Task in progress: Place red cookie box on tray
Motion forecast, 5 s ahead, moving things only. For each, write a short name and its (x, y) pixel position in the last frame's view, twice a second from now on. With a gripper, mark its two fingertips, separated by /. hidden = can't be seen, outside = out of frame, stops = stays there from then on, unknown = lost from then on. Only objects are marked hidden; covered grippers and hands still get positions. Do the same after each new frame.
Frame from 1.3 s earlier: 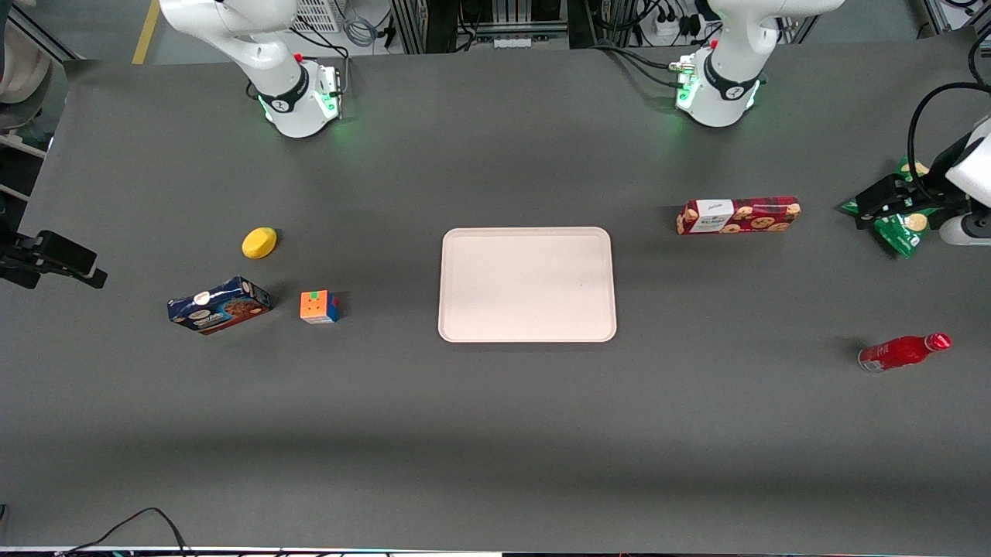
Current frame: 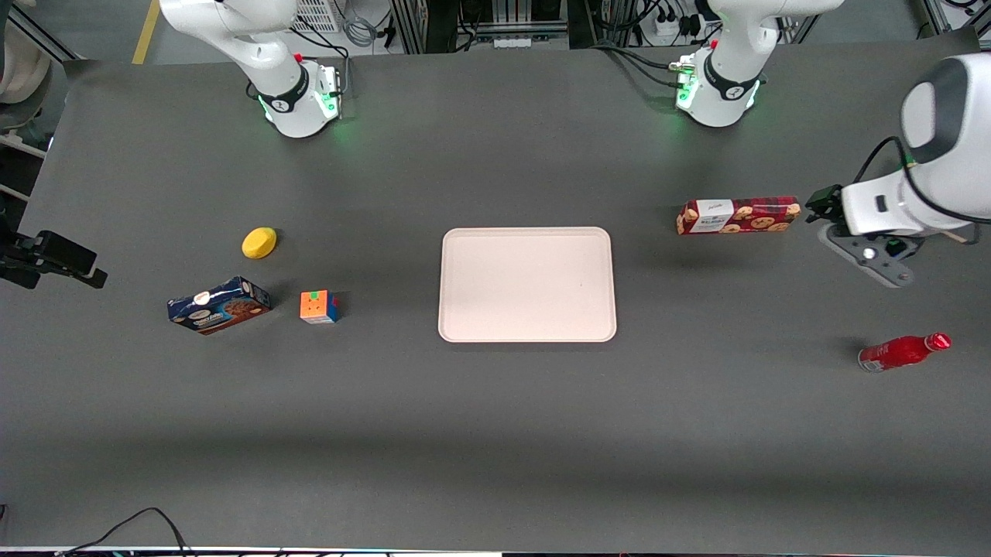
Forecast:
red cookie box: (739, 215) (739, 215) (739, 215) (739, 215) (739, 215) (739, 215) (739, 217) (738, 219) (736, 225) (719, 246) (670, 264)
gripper: (811, 219)/(856, 249) (771, 214)/(806, 246) (753, 199)/(778, 234) (746, 190)/(765, 225) (738, 194)/(755, 229) (730, 194)/(745, 229) (728, 202)/(738, 231) (730, 213)/(734, 224) (730, 221)/(734, 229) (718, 243)/(725, 250) (665, 256)/(674, 262)

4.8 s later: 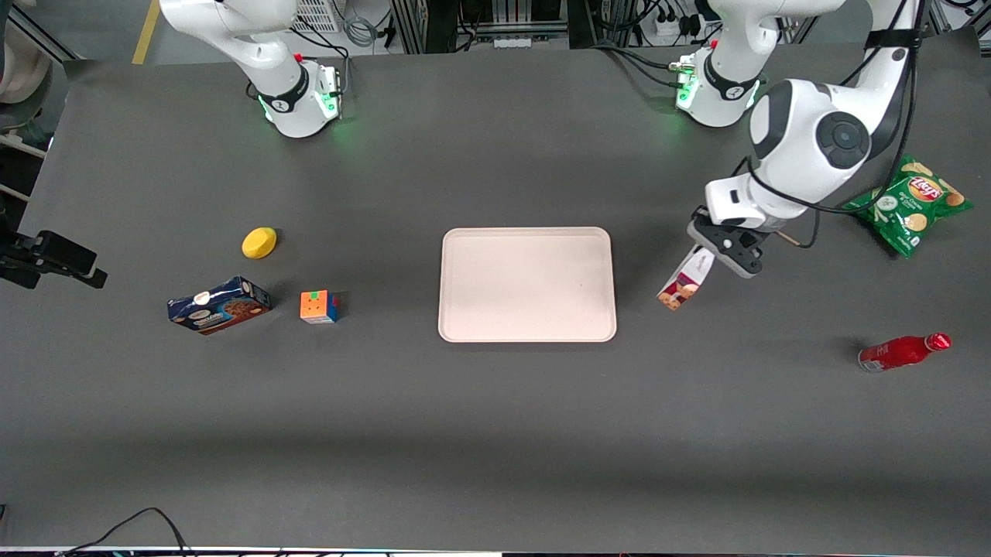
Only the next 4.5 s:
red cookie box: (706, 258) (634, 269) (609, 270) (599, 271) stops
gripper: (695, 252)/(703, 259) (620, 257)/(629, 262) (591, 270)/(600, 272) (588, 271)/(597, 272) (587, 271)/(597, 272) (579, 272)/(603, 274) (573, 283)/(614, 286) (648, 301)/(698, 303) (787, 288)/(847, 287) (868, 233)/(937, 230)

